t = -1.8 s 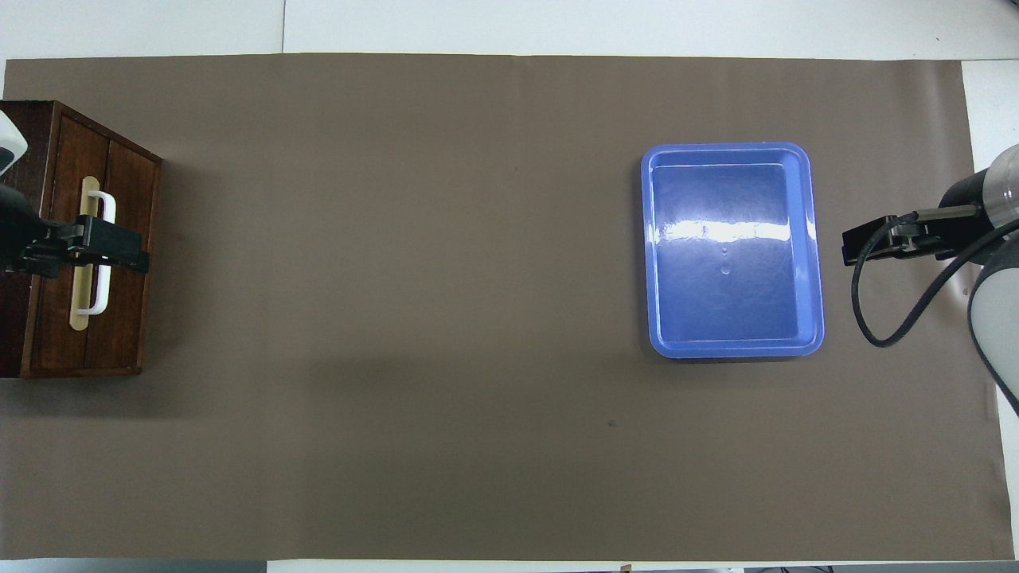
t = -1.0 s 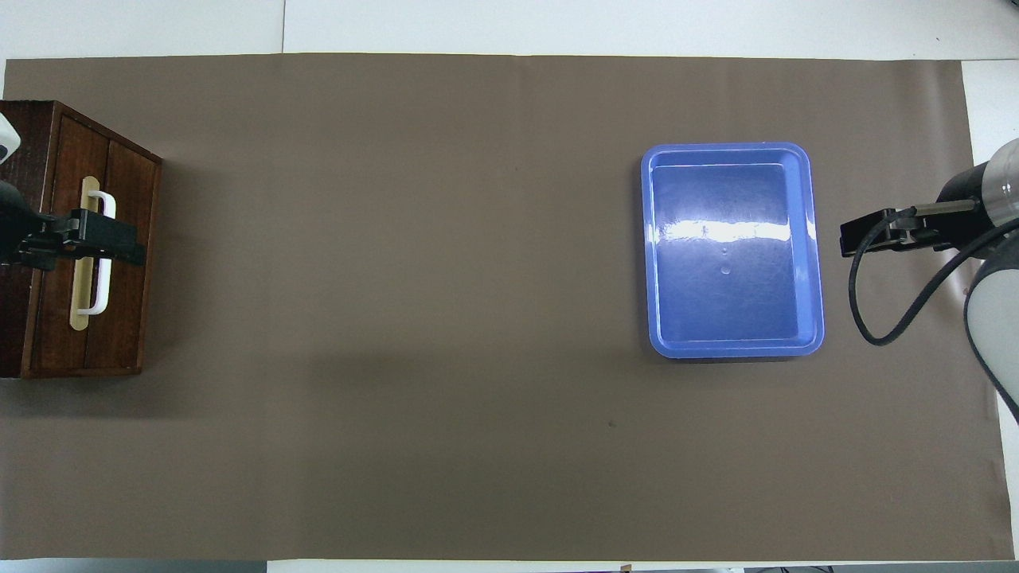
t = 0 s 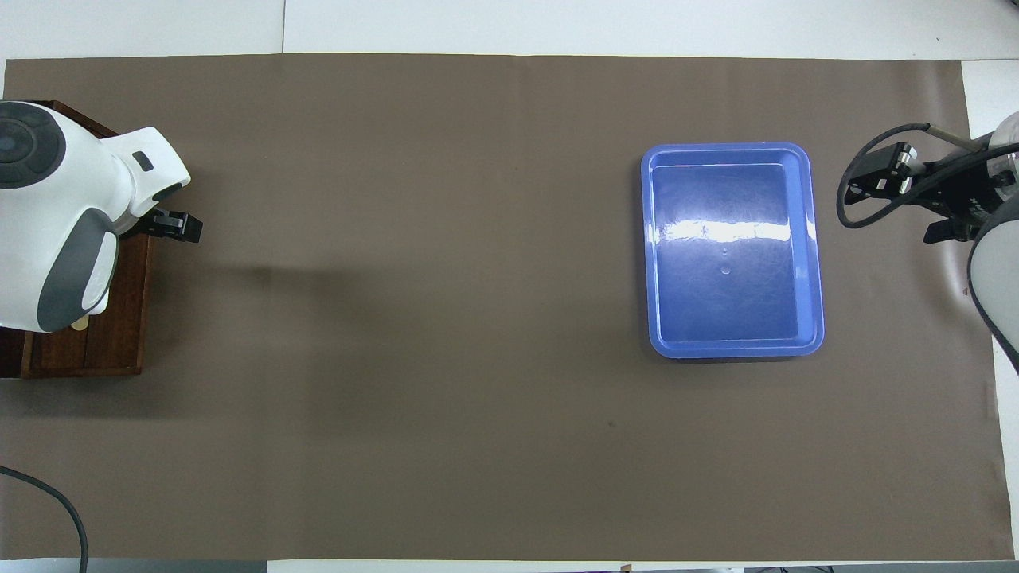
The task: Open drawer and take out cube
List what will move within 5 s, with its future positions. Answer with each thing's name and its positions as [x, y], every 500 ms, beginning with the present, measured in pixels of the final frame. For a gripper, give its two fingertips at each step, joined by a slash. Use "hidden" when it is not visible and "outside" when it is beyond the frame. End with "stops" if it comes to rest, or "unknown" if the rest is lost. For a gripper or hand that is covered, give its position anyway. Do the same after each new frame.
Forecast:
wooden drawer with white handle: [73, 248] [73, 248] [74, 248] [94, 247] [106, 247] [125, 247] stops
robot's left gripper: [179, 232]/[105, 217] [165, 241]/[92, 226] [177, 240]/[106, 228] [250, 233]/[182, 226] [268, 235]/[201, 228] [297, 238]/[232, 233] [293, 232]/[225, 229] [241, 190]/[166, 210] [111, 169]/[66, 229] [126, 202]/[110, 266] [121, 215]/[109, 278]
robot's right gripper: [928, 231]/[852, 196] [890, 244]/[835, 184] [831, 246]/[800, 172] [749, 245]/[722, 174] [608, 234]/[591, 168] [583, 241]/[571, 180] [581, 246]/[566, 184] [583, 249]/[572, 187] [572, 257]/[563, 194] [579, 254]/[572, 191] [579, 259]/[572, 197]

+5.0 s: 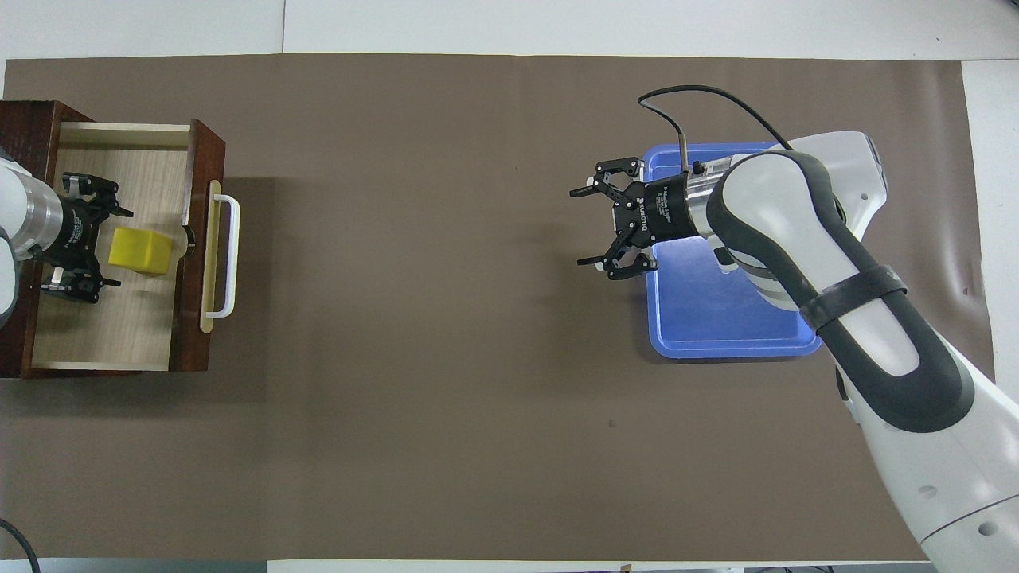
yellow cube: [140, 250] [140, 249] [140, 223] [287, 217] [403, 249] [449, 256] stops
robot's left gripper: [123, 215]/[112, 279] [133, 223]/[125, 267] [128, 197]/[121, 237] [275, 197]/[278, 237] [387, 218]/[394, 257] [436, 237]/[442, 274] stops
robot's right gripper: [579, 259]/[571, 197] [560, 272]/[550, 210] [559, 273]/[550, 210] [561, 273]/[552, 210] [557, 274]/[549, 212] [529, 279]/[523, 217] [502, 289]/[496, 226] [484, 294]/[478, 230] [476, 295]/[470, 230] [471, 287]/[463, 222] [467, 284]/[460, 221]

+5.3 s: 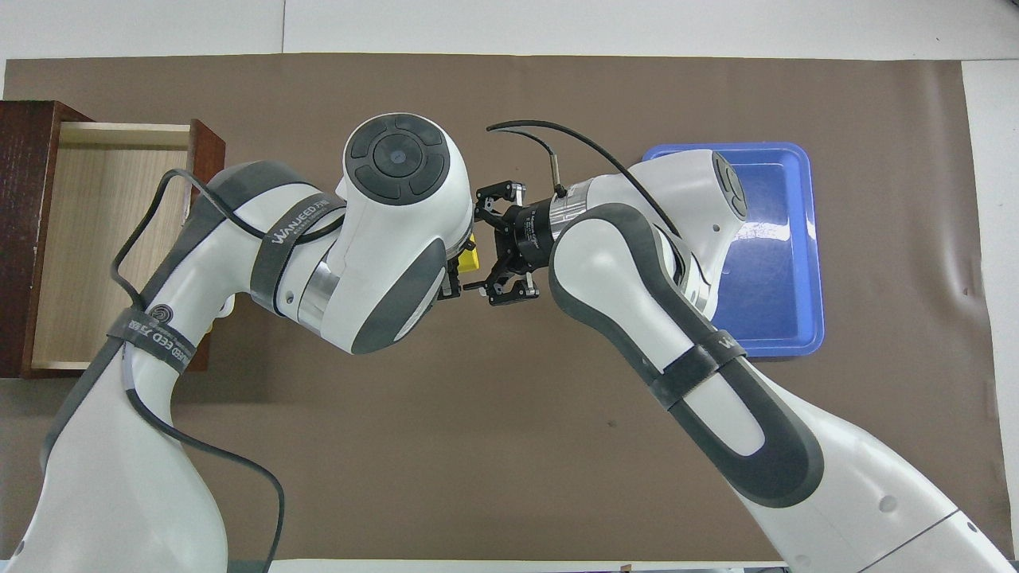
wooden drawer with white handle: [131, 247] [131, 247] [131, 247] [130, 247] [124, 247] [97, 248] [71, 248] stops
yellow cube: [457, 253] [460, 253] [459, 251] [487, 236] [651, 208] [729, 252] [731, 262] stops
robot's left gripper: [441, 234]/[447, 271] [443, 235]/[449, 272] [416, 207]/[430, 269] [300, 183]/[305, 245] [209, 178]/[205, 239] [153, 176]/[143, 239] [78, 178]/[66, 242] [126, 174]/[100, 237] [138, 205]/[77, 263] [158, 251]/[76, 281] [167, 257]/[83, 281]
robot's right gripper: [467, 284]/[460, 223] [464, 271]/[459, 233] [464, 270]/[460, 231] [486, 255]/[484, 217] [653, 214]/[653, 178] [729, 269]/[728, 236] [731, 278]/[729, 246] [733, 288]/[729, 245] [789, 294]/[768, 233] [860, 317]/[797, 269] [917, 306]/[833, 296]

